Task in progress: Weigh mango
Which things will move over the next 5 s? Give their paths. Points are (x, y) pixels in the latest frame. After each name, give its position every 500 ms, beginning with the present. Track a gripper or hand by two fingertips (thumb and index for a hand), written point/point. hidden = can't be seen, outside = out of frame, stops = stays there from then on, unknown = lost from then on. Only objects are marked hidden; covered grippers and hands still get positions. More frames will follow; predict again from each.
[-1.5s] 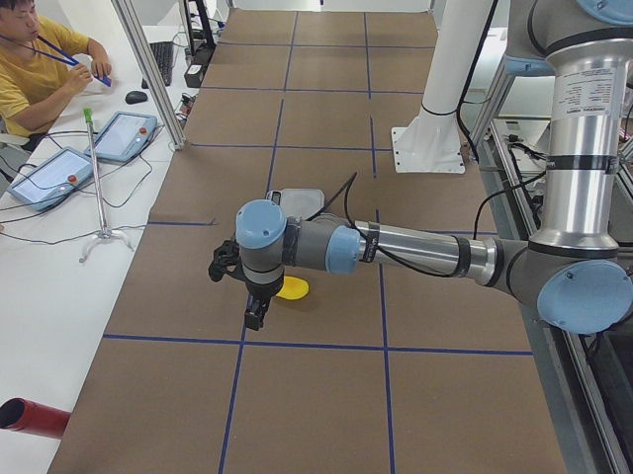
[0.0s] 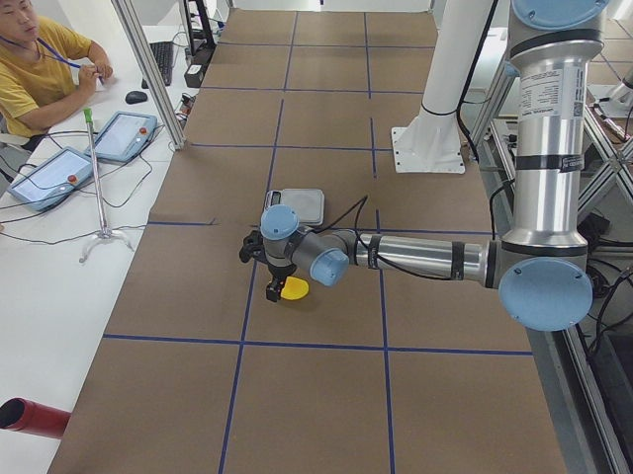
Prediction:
yellow mango: (288, 287) (288, 287) (288, 287) (289, 272) (291, 227) (295, 202) stops
robot gripper: (272, 301)/(275, 292) (275, 300)/(278, 290) (279, 300)/(281, 287) (283, 284)/(285, 270) (289, 238)/(291, 225) (296, 213)/(297, 201) (300, 210)/(300, 199) (297, 204)/(298, 194) (277, 244)/(279, 234) (252, 296)/(255, 284) (246, 327)/(249, 315)
human hand on the left: (84, 66)/(93, 68) (85, 67)/(94, 68) (86, 67)/(94, 69) (86, 67)/(95, 69) (85, 66)/(95, 68) (83, 65)/(93, 67) (70, 58)/(77, 56) (41, 43)/(46, 30) (58, 55)/(64, 47) (86, 74)/(94, 75) (93, 80)/(103, 84)

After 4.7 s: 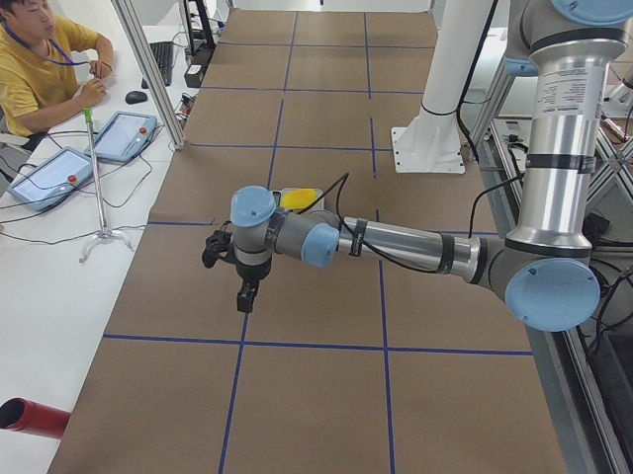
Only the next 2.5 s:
robot gripper: (243, 313)/(247, 301) (247, 334)/(251, 322) (251, 355)/(254, 342) stops

